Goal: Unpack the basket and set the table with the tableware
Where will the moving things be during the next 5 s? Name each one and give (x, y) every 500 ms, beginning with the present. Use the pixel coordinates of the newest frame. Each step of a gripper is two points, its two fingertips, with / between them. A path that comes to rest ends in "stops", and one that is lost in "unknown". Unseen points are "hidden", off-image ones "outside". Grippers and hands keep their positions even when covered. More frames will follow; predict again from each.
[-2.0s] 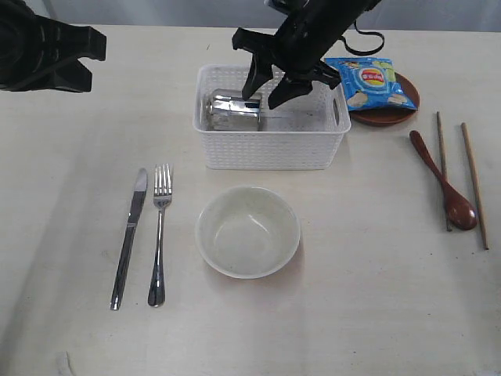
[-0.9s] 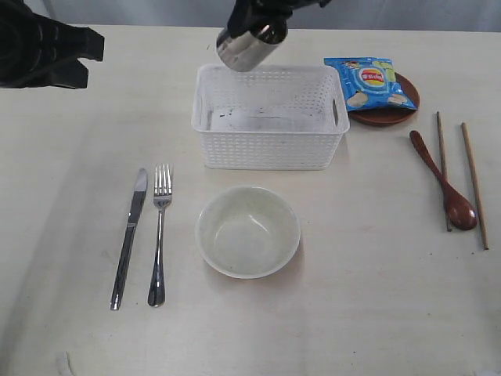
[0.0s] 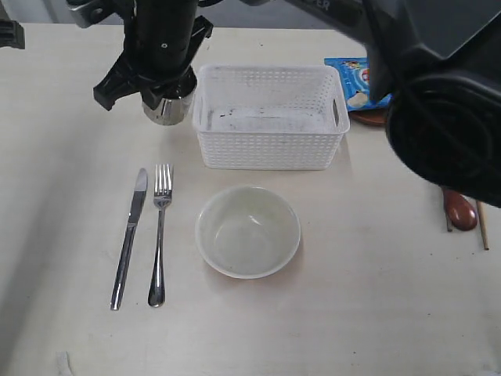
stainless steel cup: (169, 96) (153, 88) (156, 107) (158, 110) (162, 114) (168, 118) (165, 124) stops
robot's left gripper: outside outside outside outside outside outside outside outside (8, 74)/(9, 74) (21, 75)/(22, 75) (25, 76)/(25, 76)
robot's right gripper: (149, 104)/(152, 102) (135, 99)/(138, 97) (138, 122)/(140, 119) (145, 134)/(147, 131) (144, 130)/(146, 127) (151, 136)/(153, 132) (146, 142)/(158, 128) (135, 116)/(152, 95) outside (362, 45)/(362, 45) (326, 88)/(348, 86)

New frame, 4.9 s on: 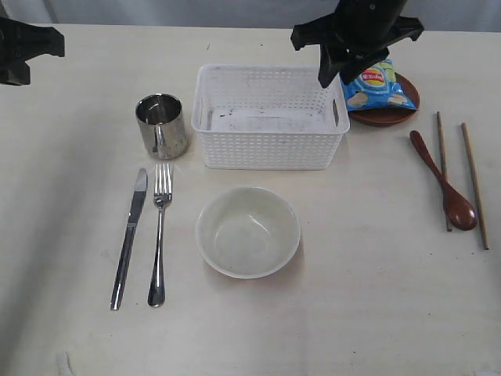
white plastic basket: (271, 117) (268, 116) (266, 116) (302, 87) (395, 14) (479, 23) (474, 44) (468, 54) (415, 56) (390, 56) (397, 57)
blue bag of chips: (369, 84) (369, 84) (369, 84) (369, 84) (369, 84) (369, 84) (369, 84) (367, 84) (306, 75) (268, 70) (264, 70)
round brown plate: (377, 98) (377, 98) (377, 98) (377, 98) (377, 98) (377, 98) (377, 98) (374, 97) (312, 90) (271, 85) (268, 85)
robot's left gripper: (24, 76)/(25, 76) (25, 76)/(25, 76) (25, 76)/(26, 76) (26, 74)/(26, 74) (28, 75)/(29, 75) (32, 73)/(32, 73) (35, 74)/(35, 74) stops
robot's right gripper: (321, 82)/(343, 80) (327, 105)/(349, 102) (331, 105)/(334, 104) (327, 61)/(330, 61) outside outside outside outside (493, 25)/(495, 25) (438, 37)/(441, 37) (478, 44)/(481, 44)

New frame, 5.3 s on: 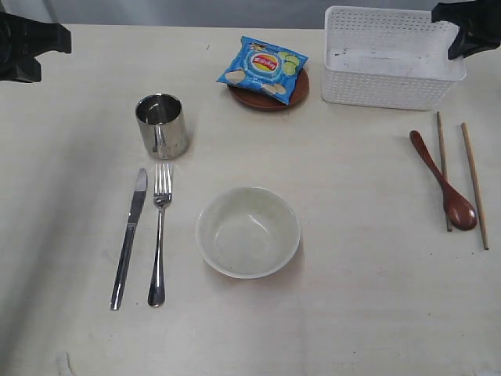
white plastic basket: (392, 59) (389, 60) (388, 61) (388, 61) (388, 61) (388, 61) (388, 61) (384, 60) (378, 62) (390, 84) (411, 107)
blue bag of chips: (264, 70) (264, 70) (264, 70) (264, 70) (264, 70) (264, 70) (264, 70) (262, 72) (256, 80) (252, 87) (247, 97)
round brown plate: (268, 85) (268, 85) (268, 85) (268, 85) (268, 85) (268, 85) (268, 85) (267, 86) (263, 95) (257, 104) (249, 114)
robot's right gripper: (452, 54)/(454, 55) (447, 43)/(456, 44) (419, 14)/(439, 21) (295, 2)/(295, 2) (285, 72)/(285, 72) (286, 84)/(286, 84) (279, 96)/(279, 96) (277, 102)/(277, 102) (255, 115)/(255, 115) (243, 125)/(243, 125) (235, 128)/(235, 128)

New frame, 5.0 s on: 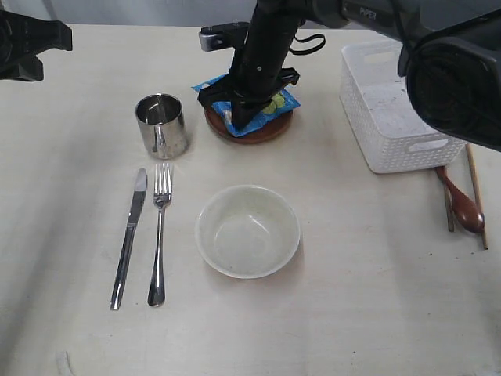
white plastic basket: (411, 107) (411, 107) (411, 106) (398, 85) (372, 54) (356, 54) (371, 72) (371, 76) (365, 75) stops
dark wooden spoon: (452, 188) (452, 188) (452, 188) (438, 176) (417, 160) (417, 160) (423, 167) stops
robot's left gripper: (38, 73)/(39, 73) (38, 73)/(39, 73) (42, 73)/(42, 73) (42, 73)/(42, 73) (42, 73)/(42, 73) (42, 73)/(42, 73) (45, 73)/(45, 73) (47, 73)/(47, 73) (47, 73)/(47, 73) (47, 73)/(47, 73) (67, 78)/(67, 78)
robot's right gripper: (235, 128)/(235, 128) (337, 4)/(337, 4) (351, 80)/(377, 78) (354, 101)/(370, 98) (334, 34)/(337, 34) (311, 35)/(313, 34) (327, 67)/(329, 66) (313, 67)/(320, 66) (309, 24)/(333, 21) (401, 31)/(402, 31) (450, 156)/(450, 156)

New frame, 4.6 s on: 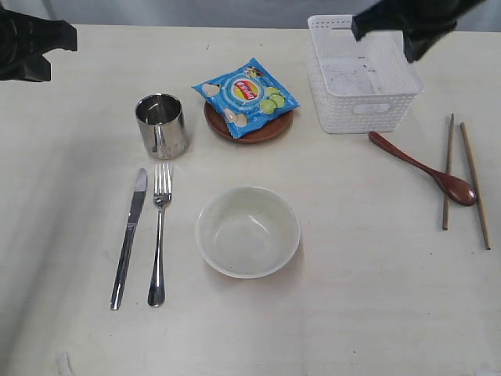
dark wooden spoon: (425, 169) (425, 169) (425, 169) (425, 169) (405, 149) (336, 138) (256, 170) (233, 202) (231, 206) (229, 210) (229, 211)
robot's left gripper: (47, 73)/(47, 73) (67, 78)/(67, 78) stops
robot's right gripper: (411, 60)/(411, 60) (450, 156)/(450, 156) (427, 167)/(448, 157) (423, 179)/(441, 169) (414, 180)/(420, 174) (350, 120)/(358, 115) (240, 196)/(247, 188) (233, 206)/(240, 199) (233, 221)/(246, 204) (304, 118)/(307, 115) (445, 156)/(445, 156)

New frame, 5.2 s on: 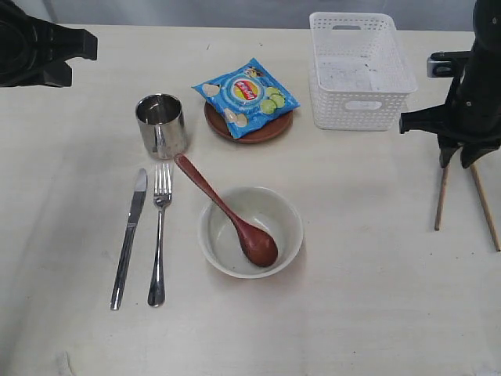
wooden chopstick: (445, 173) (445, 173) (445, 173) (449, 162) (392, 160) (290, 195) (264, 214) (255, 224) (247, 233) stops
robot's right gripper: (444, 164)/(464, 164) (449, 172)/(477, 176) (434, 172)/(459, 179) (438, 174)/(442, 175) (352, 142)/(356, 141) (278, 185)/(282, 183) (259, 215)/(263, 213) (243, 231)/(248, 229) (239, 232)/(249, 229) (227, 205)/(261, 192) (450, 77)/(450, 77)

